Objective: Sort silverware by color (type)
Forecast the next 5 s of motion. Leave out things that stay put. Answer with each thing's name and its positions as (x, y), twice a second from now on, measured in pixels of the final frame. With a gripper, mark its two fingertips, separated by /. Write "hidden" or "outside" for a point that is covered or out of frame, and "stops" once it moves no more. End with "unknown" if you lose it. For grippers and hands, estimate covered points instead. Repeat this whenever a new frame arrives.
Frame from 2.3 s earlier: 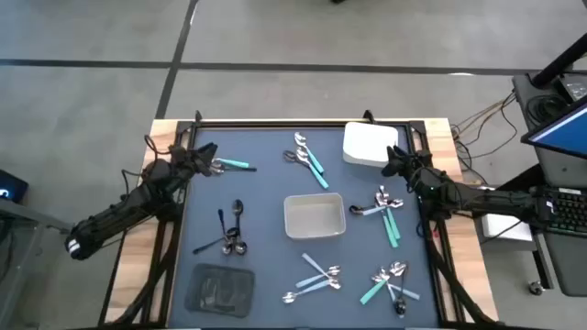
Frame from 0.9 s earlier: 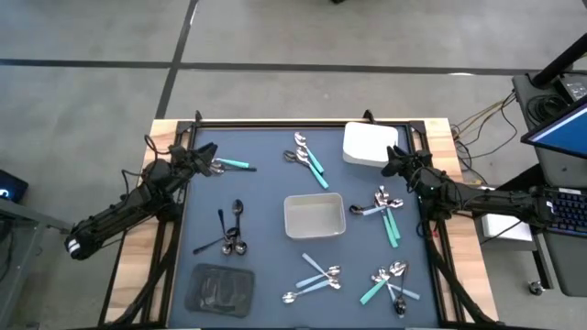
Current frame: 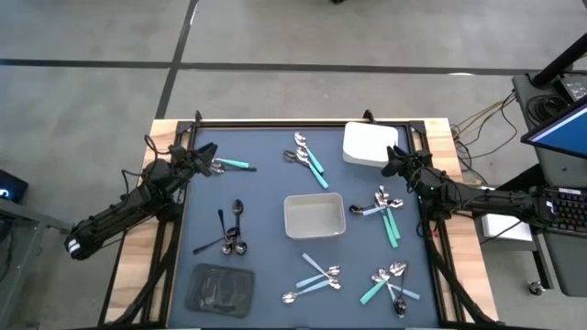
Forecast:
light blue handled spoon: (383, 207) (383, 207) (383, 207) (383, 207) (383, 207) (384, 207) (385, 207) (385, 206) (379, 197) (373, 176) (369, 154)
robot's right gripper: (385, 149)/(391, 148) (384, 149)/(389, 148) (383, 170)/(390, 168) (378, 203)/(381, 198) (373, 214)/(376, 208) (368, 215)/(365, 208) (372, 214)/(369, 207) (372, 212)/(371, 210) (366, 202)/(365, 200) (347, 155)/(347, 153) (351, 138)/(351, 136)

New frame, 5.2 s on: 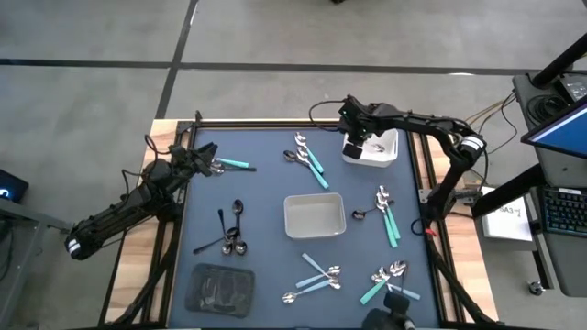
robot's right gripper: (353, 138)/(354, 136) (356, 133)/(357, 130) (367, 135)/(369, 132) (373, 141)/(376, 138) (373, 141)/(376, 138) (373, 175)/(378, 171) (385, 208)/(390, 205) (379, 220)/(385, 217) (381, 219)/(387, 216) (382, 216)/(388, 214) (387, 217)/(393, 214)

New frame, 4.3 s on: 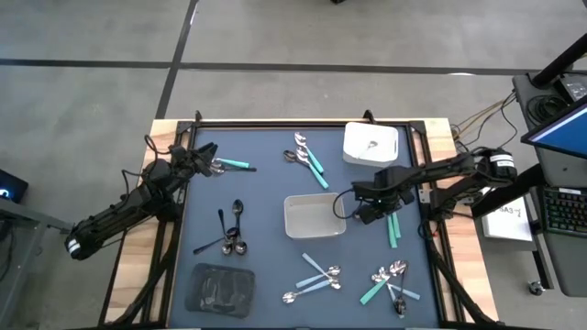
green handled spoon: (390, 221) (390, 221) (391, 225) (384, 224) (365, 205) (336, 194) (322, 201) (317, 210) (312, 219) stops
robot's right gripper: (380, 216)/(386, 214) (383, 216)/(389, 213) (387, 218)/(391, 216) (386, 217)/(386, 217) (364, 192)/(364, 192) (325, 172)/(325, 172) (314, 195)/(314, 195) (316, 201)/(317, 196) (356, 193)/(358, 188) (371, 204)/(372, 199) (374, 210)/(374, 205)

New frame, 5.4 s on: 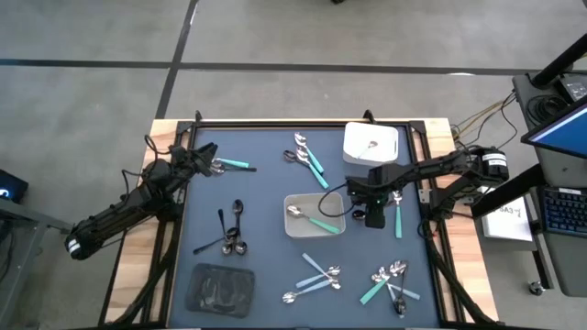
black spoon: (371, 210) (372, 210) (372, 210) (363, 199) (348, 186) (305, 169) (283, 160) (276, 152) (271, 147) (270, 144) (269, 142)
robot's left gripper: (214, 144)/(217, 145) (214, 144)/(217, 145) (214, 144)/(217, 145) (214, 144)/(216, 144) (218, 145)/(218, 146) (233, 151)/(232, 153) (253, 157)/(253, 160) (261, 149)/(264, 153) (271, 144)/(274, 148) (274, 149)/(274, 149) (274, 154)/(274, 154)
robot's right gripper: (370, 212)/(371, 207) (370, 210)/(370, 209) (369, 210)/(369, 210) (359, 206)/(359, 206) (345, 185)/(345, 185) (299, 164)/(299, 164) (269, 153)/(269, 153) (265, 132)/(265, 132) (263, 134)/(263, 134) (265, 135)/(265, 135) (279, 143)/(282, 137)

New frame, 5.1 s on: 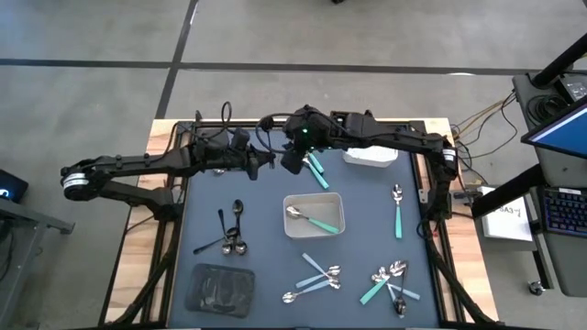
black spoon: (269, 141) (248, 212) (232, 258) (224, 283) (224, 293) stops
robot's left gripper: (275, 156)/(275, 156) (255, 234)/(255, 234) (219, 280)/(219, 280) (212, 303)/(213, 307) (216, 268)/(218, 275) (230, 228)/(233, 232) (222, 219)/(226, 220) (223, 221)/(227, 221) (221, 224)/(225, 224) (227, 222)/(228, 222) (243, 213)/(243, 213)
robot's right gripper: (285, 145)/(289, 137) (316, 150)/(320, 143) (317, 150)/(319, 143) (317, 150)/(319, 143) (318, 146)/(320, 139) (320, 141)/(323, 134) (319, 140)/(322, 133) (316, 137)/(319, 131) stops

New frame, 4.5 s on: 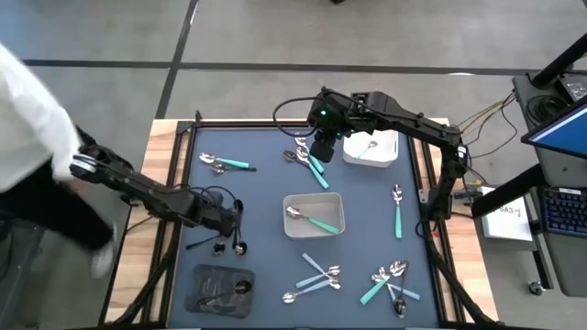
robot's left gripper: (227, 222)/(228, 222) (243, 213)/(243, 213) (231, 236)/(232, 236) (228, 235)/(232, 241) (225, 238)/(228, 242) (224, 239)/(227, 243) (228, 243)/(231, 247) (225, 239)/(228, 243) (230, 234)/(233, 239) (229, 234)/(232, 239) (226, 239)/(229, 242)

